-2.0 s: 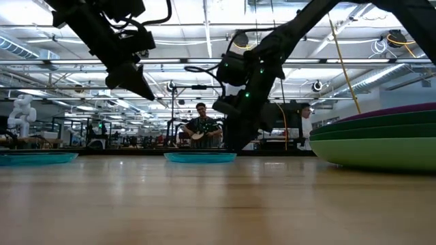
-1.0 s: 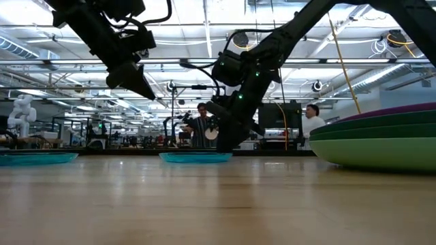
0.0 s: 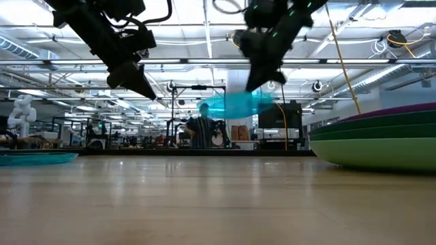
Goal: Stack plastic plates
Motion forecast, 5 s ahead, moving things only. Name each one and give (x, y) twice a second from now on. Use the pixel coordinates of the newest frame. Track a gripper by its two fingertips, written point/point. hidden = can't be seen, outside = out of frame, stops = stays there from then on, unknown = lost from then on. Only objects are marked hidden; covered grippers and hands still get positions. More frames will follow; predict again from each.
translucent blue plastic plate: (236, 105) (369, 84) hidden hidden hidden hidden hidden hidden hidden hidden hidden
translucent blue plastic plate: (29, 159) (29, 159) (29, 159) (29, 159) (29, 159) (31, 159) (79, 160) (89, 160) stops
robot's left gripper: (156, 98)/(156, 98) (157, 97)/(157, 97) (157, 97)/(157, 97) (97, 127)/(97, 127) (65, 139)/(65, 139) (69, 159)/(69, 159) (150, 125)/(150, 125) (122, 127)/(122, 127) (117, 133)/(115, 132) (113, 144)/(109, 144) (109, 163)/(104, 163)
robot's right gripper: (245, 93)/(245, 93) (352, 76)/(352, 76) (369, 92)/(372, 95) (287, 86)/(290, 88) (288, 94)/(289, 95) stops

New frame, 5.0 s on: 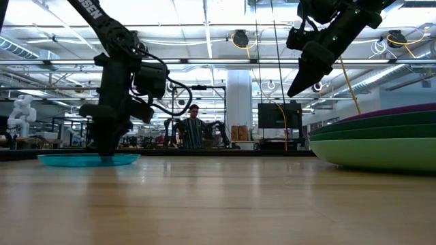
translucent blue plastic plate: (89, 160) (88, 159) (101, 154) (167, 130) (193, 109) (198, 101) (207, 94) (212, 92) stops
robot's left gripper: (109, 163)/(104, 163) (107, 161)/(105, 162) (106, 151)/(106, 151) (162, 106)/(162, 106) (181, 84)/(181, 85) (181, 78)/(181, 78) (188, 73)/(188, 74) (192, 70)/(193, 70) (193, 68)/(194, 69) stops
robot's right gripper: (288, 94)/(288, 95) (288, 94)/(288, 95) (288, 94)/(288, 95) (272, 82)/(274, 85) (235, 74)/(237, 75) (230, 73)/(235, 73) (232, 73)/(237, 74) stops

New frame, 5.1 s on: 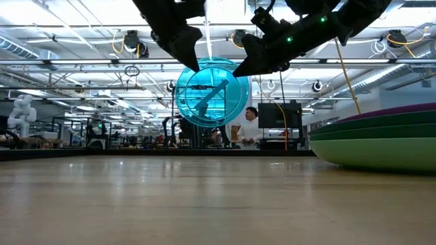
translucent blue plastic plate: (212, 92) (215, 96) (224, 105) (242, 99) (273, 97) (322, 103) (372, 109) hidden hidden hidden hidden
robot's left gripper: (191, 66)/(198, 70) (191, 65)/(199, 71) (192, 65)/(200, 72) (180, 65)/(187, 75) (165, 64)/(171, 73) (161, 66)/(167, 75) (162, 64)/(169, 73) (161, 59)/(165, 68) (150, 67)/(150, 74) (137, 61)/(136, 58) (123, 69)/(124, 64)
robot's right gripper: (235, 74)/(235, 74) (236, 77)/(236, 76) (242, 83)/(243, 83) (257, 77)/(258, 77) (283, 80)/(284, 80) (364, 88)/(365, 89) (370, 87)/(371, 91) (372, 88)/(373, 94) (319, 70)/(315, 76) (316, 66)/(311, 70) (329, 61)/(326, 62)

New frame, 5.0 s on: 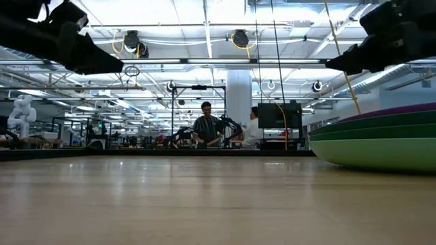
robot's left gripper: (123, 69)/(124, 64) (118, 83)/(120, 80) (119, 80)/(119, 79) (121, 80)/(121, 80) (122, 85)/(122, 85) stops
robot's right gripper: (329, 61)/(326, 62) (340, 63)/(338, 63) (336, 82)/(335, 82) (334, 85)/(332, 85) (331, 86)/(330, 87) (329, 79)/(329, 80) (329, 79)/(329, 80) (329, 78)/(329, 79) (350, 101)/(350, 105) (366, 127)/(366, 130) (358, 115)/(357, 118)

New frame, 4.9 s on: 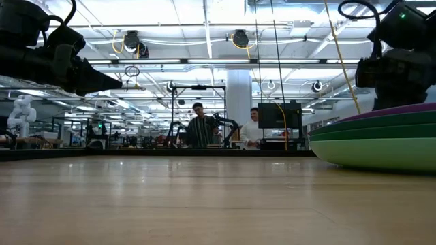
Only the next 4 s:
robot's right gripper: (370, 126)/(370, 129) (328, 44)/(325, 47) (362, 34)/(356, 36) (362, 60)/(356, 63) (362, 53)/(356, 55) stops

